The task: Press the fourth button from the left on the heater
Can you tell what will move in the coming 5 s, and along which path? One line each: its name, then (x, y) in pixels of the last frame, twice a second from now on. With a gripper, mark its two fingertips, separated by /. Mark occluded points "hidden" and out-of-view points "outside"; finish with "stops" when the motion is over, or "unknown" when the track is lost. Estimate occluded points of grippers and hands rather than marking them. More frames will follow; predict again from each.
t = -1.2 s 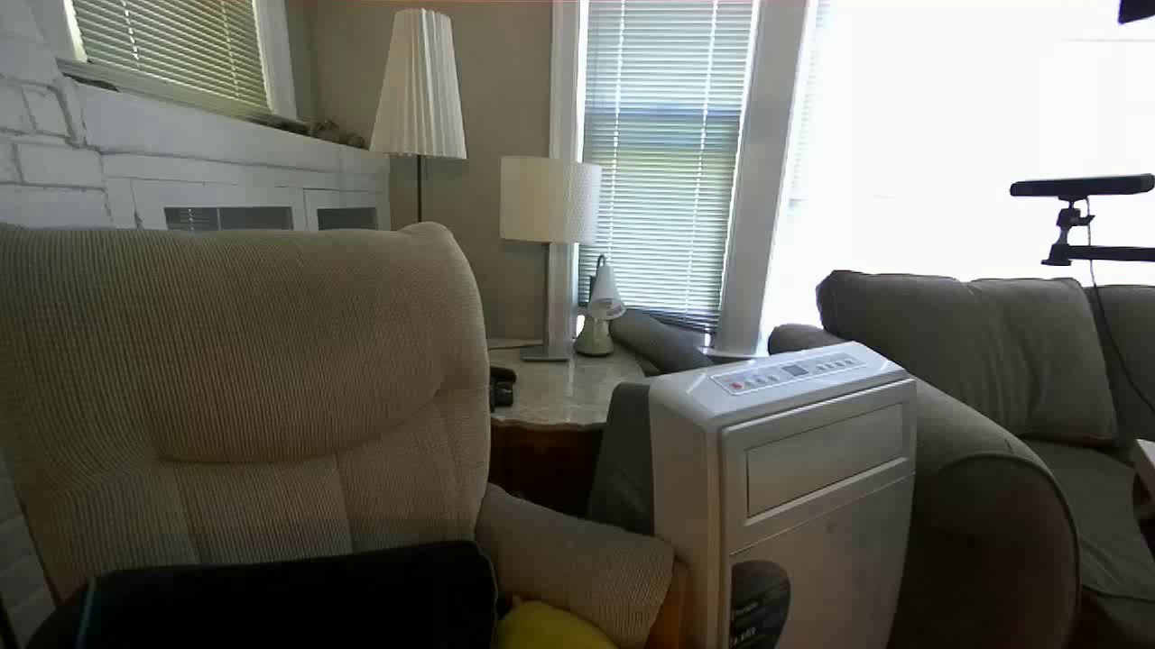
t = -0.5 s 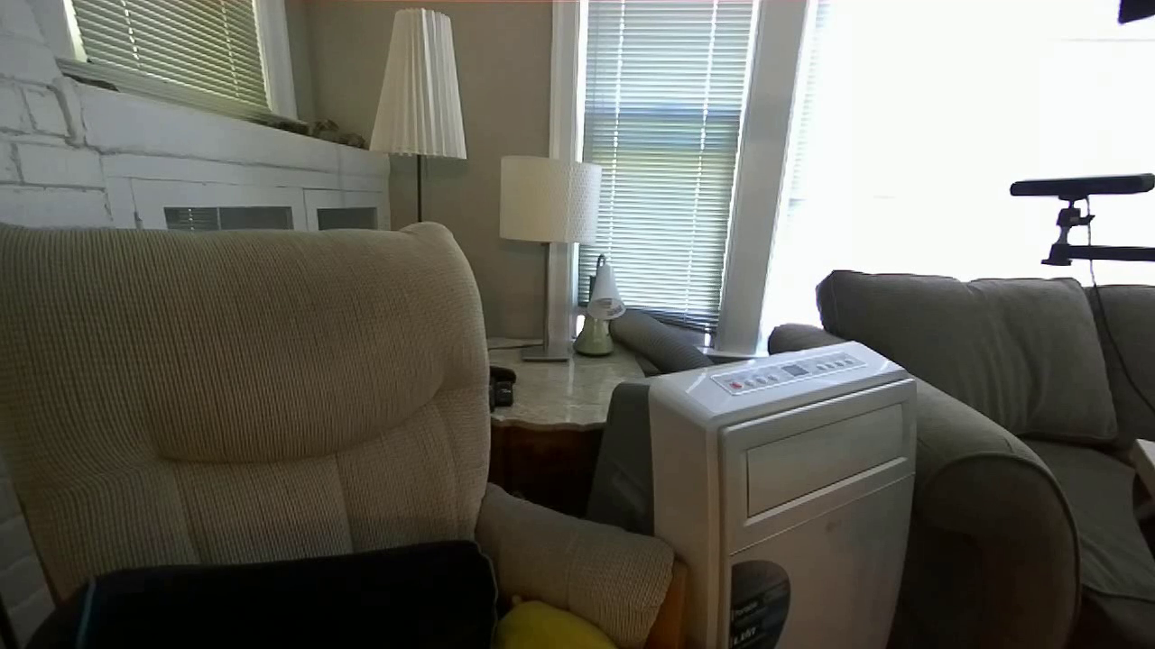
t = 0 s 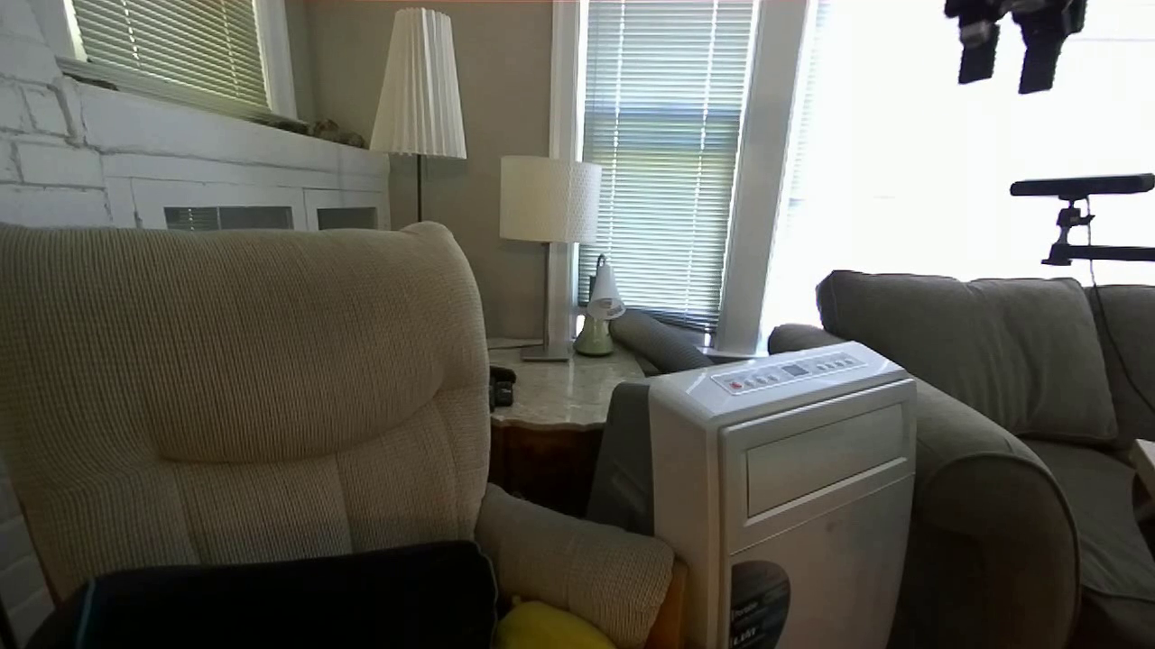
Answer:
gripper: (1029, 94)/(971, 86) (928, 199)/(852, 201) (873, 258)/(797, 257) (846, 301)/(774, 298) (828, 328)/(760, 322) (812, 336)/(747, 329) (811, 336)/(746, 329) (797, 339)/(765, 335) (786, 346)/(785, 346) (790, 362)/(789, 362) (785, 371)/(784, 371)

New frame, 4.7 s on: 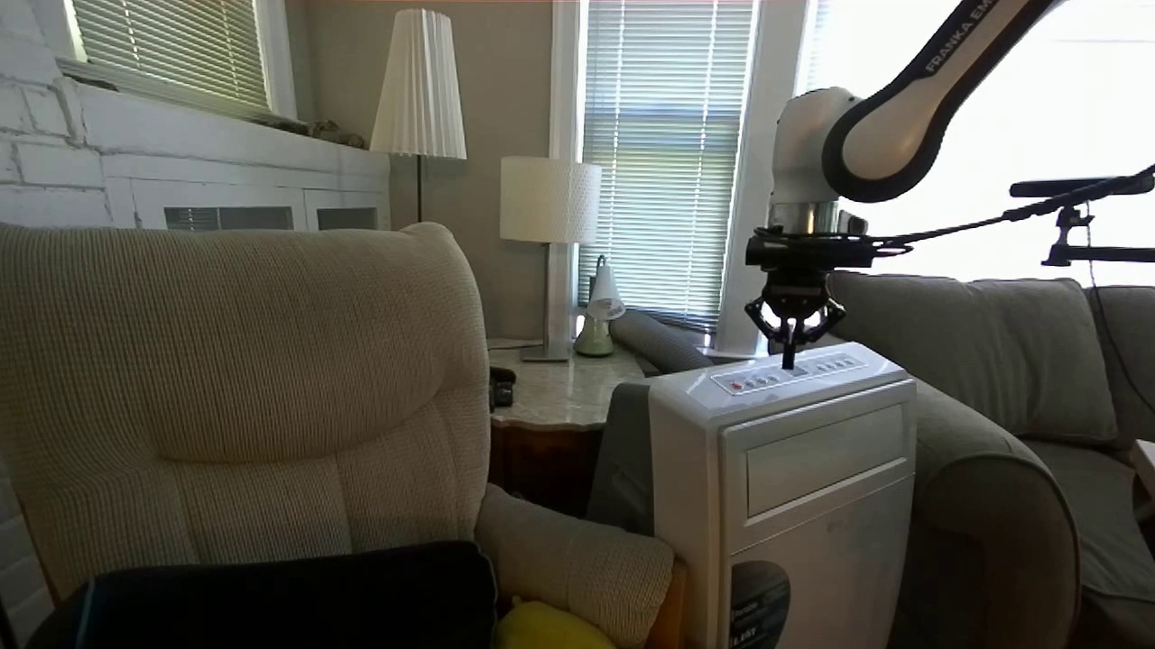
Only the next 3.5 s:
gripper: (788, 368)/(787, 368) (780, 373)/(780, 373) (772, 376)/(772, 376) (771, 377)/(770, 377) (769, 375)/(769, 375) (770, 344)/(769, 344) (807, 306)/(806, 306) (821, 296)/(802, 296)

